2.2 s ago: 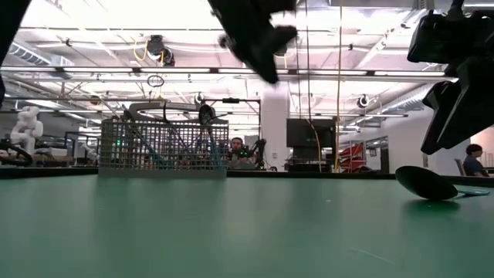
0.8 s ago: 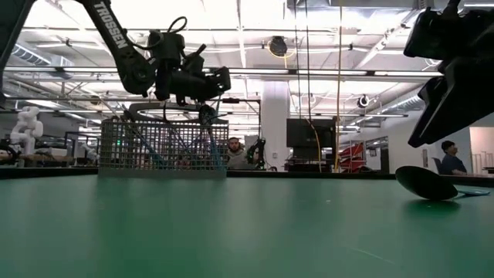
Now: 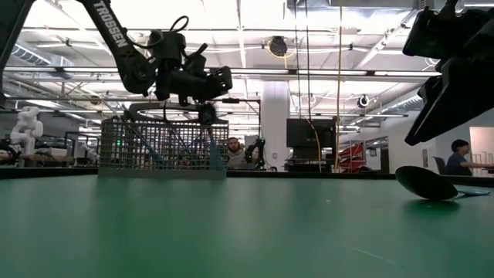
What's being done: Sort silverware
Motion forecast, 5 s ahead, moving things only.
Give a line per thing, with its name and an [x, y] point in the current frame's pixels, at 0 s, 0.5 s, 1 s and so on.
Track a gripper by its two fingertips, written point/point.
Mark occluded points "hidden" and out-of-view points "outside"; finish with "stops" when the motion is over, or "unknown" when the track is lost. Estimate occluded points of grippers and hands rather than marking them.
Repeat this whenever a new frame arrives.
blue metal spoon: [438, 185] [438, 185] [438, 185] [438, 185] [438, 185] [438, 185] [430, 184] [417, 183] [377, 165] [262, 73] [236, 82]
robot's left gripper: [225, 91]/[228, 89] [233, 53]/[237, 51] [284, 76]/[288, 73] [387, 85]/[397, 78] [451, 133]/[468, 128] [433, 166]/[466, 160] [426, 202]/[459, 205] [396, 203]/[405, 207] [378, 179]/[378, 179] [254, 69]/[253, 70] [197, 64]/[197, 64]
robot's right gripper: [416, 139]/[408, 143] [417, 140]/[408, 143] [427, 143]/[417, 148] outside outside outside outside outside outside outside outside

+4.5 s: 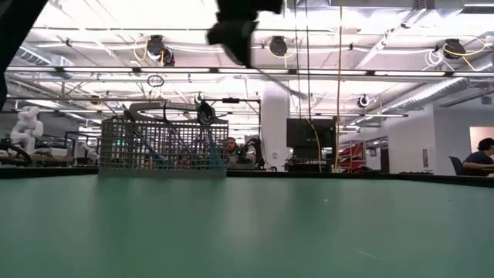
blue metal spoon: [262, 73] [236, 82] [209, 91] [205, 116] [211, 134] stops
robot's left gripper: [254, 69]/[253, 70] [197, 64]/[197, 64] [188, 77]/[188, 77] [196, 93]/[195, 93] [209, 116]/[208, 116] [213, 116]/[210, 117] [222, 107]/[213, 112] [217, 63]/[211, 69] [211, 9]/[211, 2] outside outside
robot's right gripper: outside outside outside outside outside outside outside outside outside [378, 52]/[366, 72] outside/[326, 14]

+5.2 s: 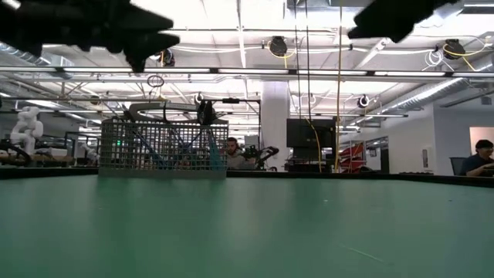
robot's left gripper: [182, 34]/[176, 19] [153, 44]/[148, 31] [144, 62]/[140, 50] [139, 67]/[133, 55] [136, 85]/[130, 74] [138, 91]/[136, 81] stops
robot's right gripper: [352, 20]/[346, 34] [375, 42]/[368, 60] [392, 62]/[386, 77] [420, 64]/[402, 84] [451, 36]/[416, 61] [453, 39]/[420, 67] stops

